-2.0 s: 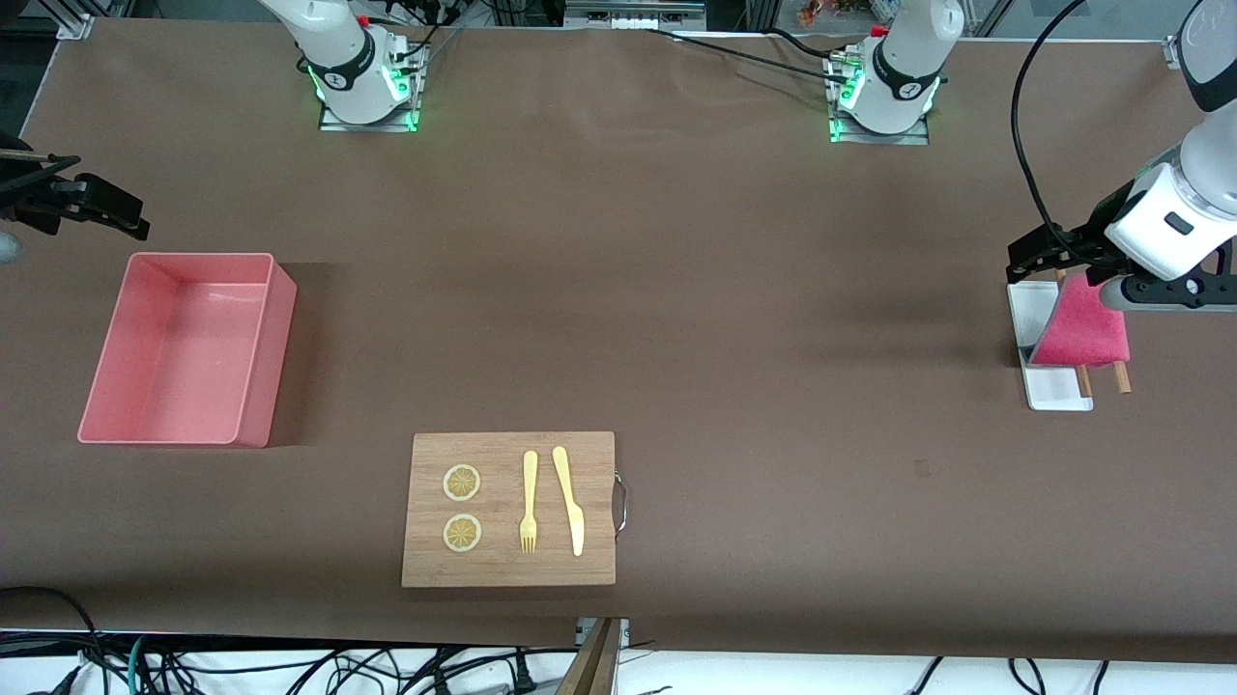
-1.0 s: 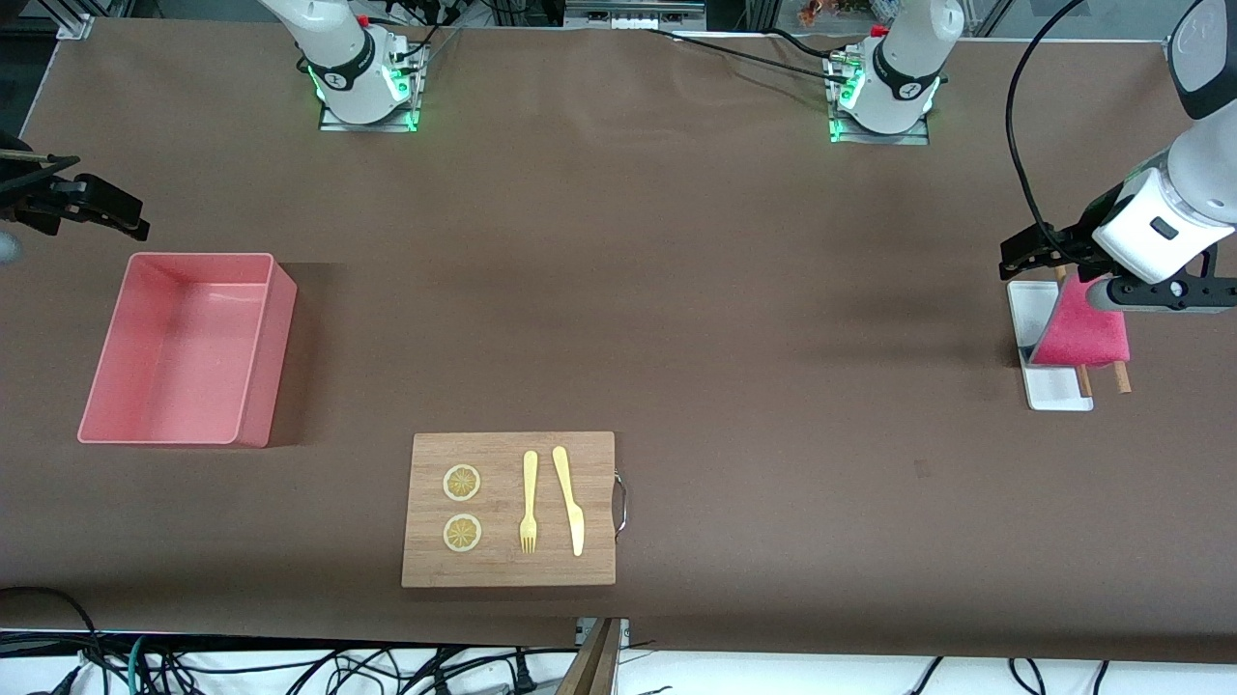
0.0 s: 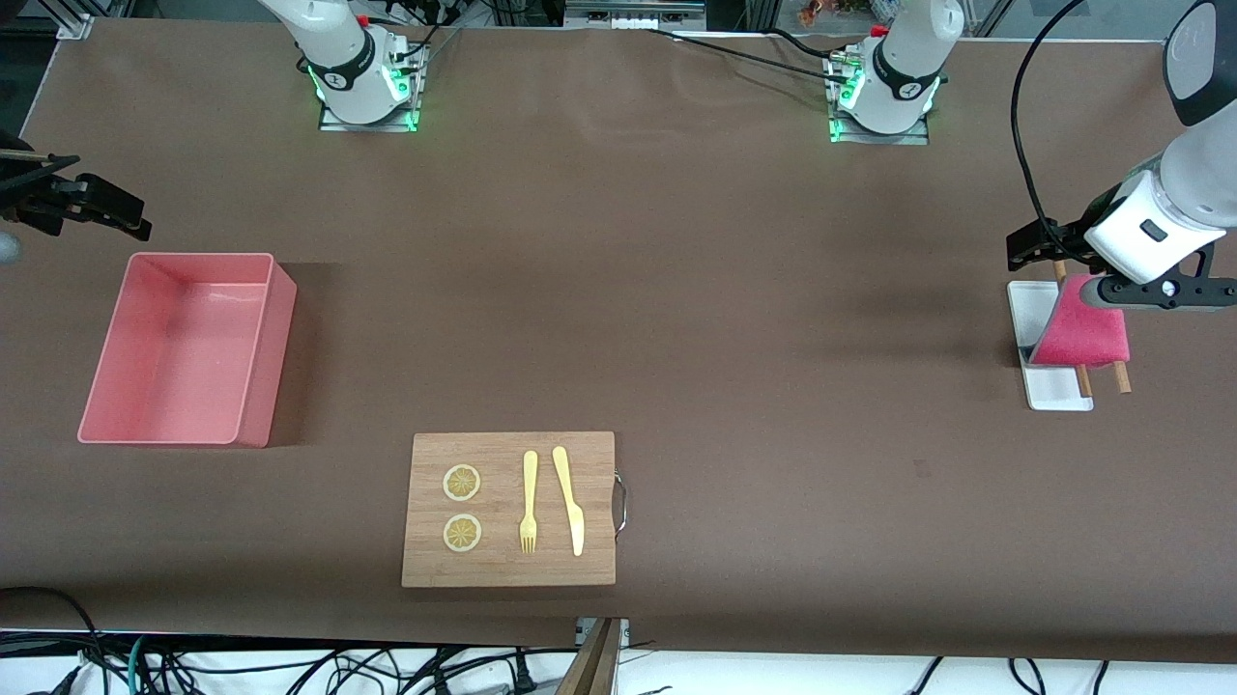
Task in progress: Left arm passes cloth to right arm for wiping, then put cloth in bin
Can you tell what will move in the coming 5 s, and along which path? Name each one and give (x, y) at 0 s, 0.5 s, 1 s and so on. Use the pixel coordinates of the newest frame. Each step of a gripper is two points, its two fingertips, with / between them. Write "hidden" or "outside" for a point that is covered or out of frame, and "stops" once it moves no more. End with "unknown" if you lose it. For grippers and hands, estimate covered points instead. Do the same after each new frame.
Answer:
robot's left gripper: (1013, 264)/(1088, 266) (1007, 260)/(1081, 262) (1006, 260)/(1081, 263) (1005, 259)/(1079, 261) (1012, 237)/(1084, 237) (1031, 263)/(1102, 264) (1032, 285)/(1098, 292) (1034, 290)/(1094, 299) (1055, 295)/(1097, 302) (1067, 296)/(1091, 300) (1072, 298)/(1087, 300)

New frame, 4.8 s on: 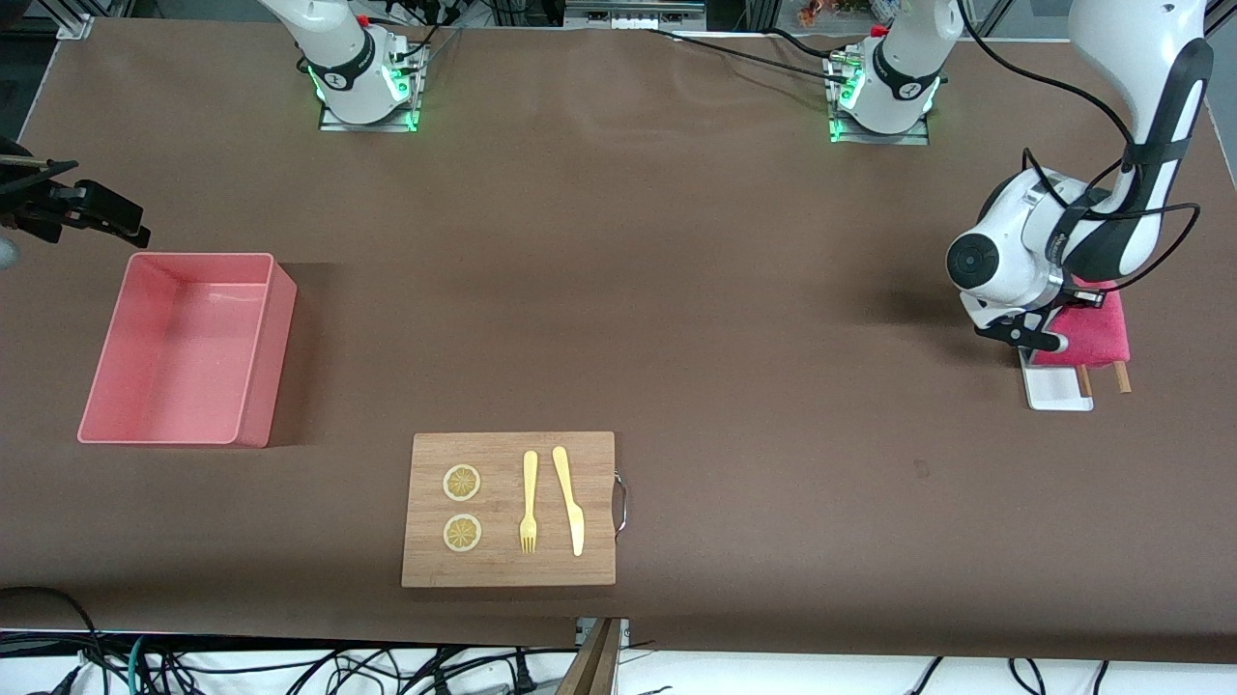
pink and grey cloth: (1082, 324) (1082, 323) (1082, 319) (1030, 298) (930, 282) (798, 270) (726, 311) (639, 340) (593, 359) stops
robot's left gripper: (1071, 297)/(1088, 300) (1073, 298)/(1080, 299) (1088, 296)/(1090, 297) (1075, 271)/(1077, 272) (970, 254)/(972, 254) (824, 242)/(825, 241) (740, 284)/(741, 283) (634, 307)/(635, 305) (599, 332)/(599, 330) stops
robot's right gripper: (61, 235)/(143, 240) (68, 240)/(148, 245) (80, 249)/(158, 253) (109, 263)/(183, 266) (171, 261)/(231, 277) (264, 292)/(314, 315) (369, 305)/(414, 337) (443, 304)/(477, 347) (489, 286)/(512, 338) (509, 291)/(525, 347) (533, 299)/(545, 356)

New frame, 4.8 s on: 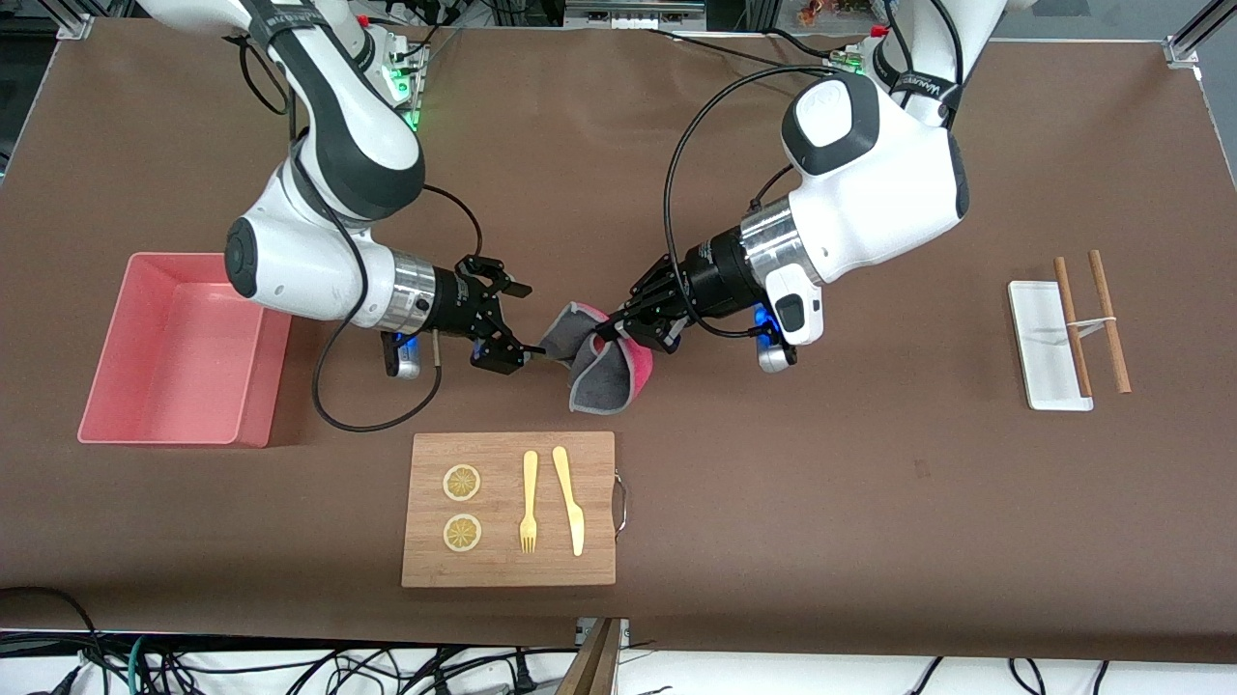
pink and grey cloth: (599, 359) (601, 359) (603, 359) (603, 359) (599, 354) (550, 307) (597, 356) (544, 346) (491, 335) (438, 325) (401, 332)
robot's left gripper: (597, 332)/(597, 330) (597, 332)/(597, 330) (597, 332)/(598, 330) (597, 332)/(598, 330) (599, 337)/(600, 330) (614, 359)/(623, 311) (681, 360)/(711, 313) (749, 352)/(798, 321) (829, 335)/(894, 326) (902, 318)/(971, 326) (1002, 277)/(1078, 282)
robot's right gripper: (527, 295)/(540, 352) (540, 305)/(549, 356) (555, 327)/(556, 335) (556, 330)/(556, 331) (557, 329)/(557, 330) (558, 328)/(558, 329) (579, 288)/(579, 289) (545, 265)/(546, 266) (427, 300)/(428, 300) (343, 317)/(343, 317) (336, 327)/(337, 327)

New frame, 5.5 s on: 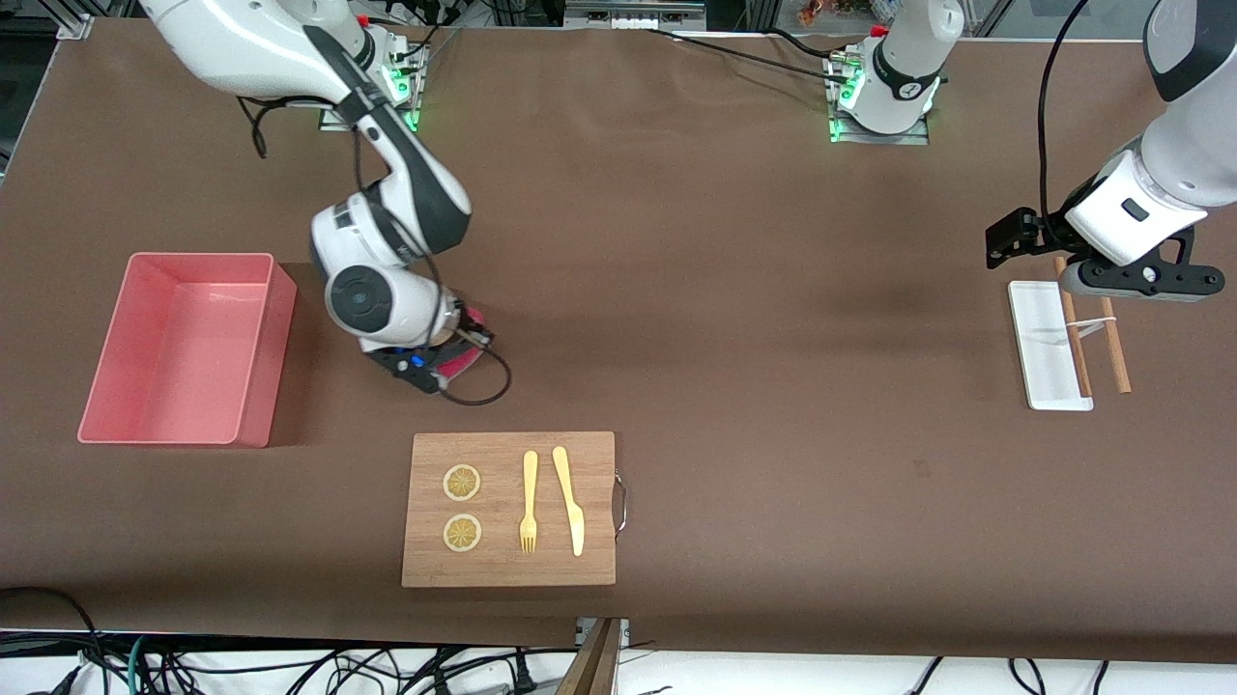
pink and grey cloth: (452, 346) (534, 338) (583, 333) (566, 333) (493, 326) (381, 307) (273, 283) (188, 259) (159, 291) (192, 321) (206, 342)
robot's right gripper: (477, 326)/(478, 327) (569, 325)/(569, 326) (609, 322)/(610, 322) (522, 316)/(522, 316) (420, 325)/(421, 326) (345, 316)/(346, 317) (224, 237)/(225, 237) (84, 215)/(86, 215) (101, 269)/(102, 269) (162, 324)/(162, 324) (146, 343)/(181, 343)

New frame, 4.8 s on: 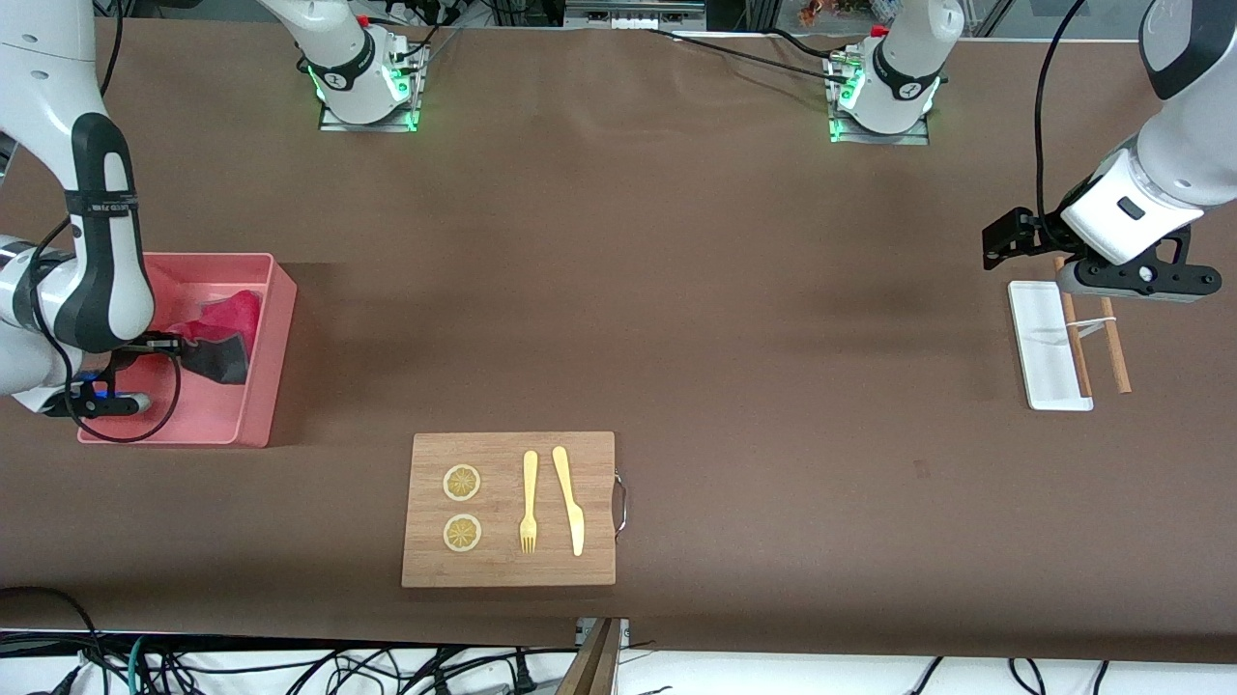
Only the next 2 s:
robot's right gripper: (166, 339)/(181, 339) (102, 334)/(161, 332) (74, 286)/(146, 275) (5, 231)/(95, 219) (46, 209)/(130, 204)

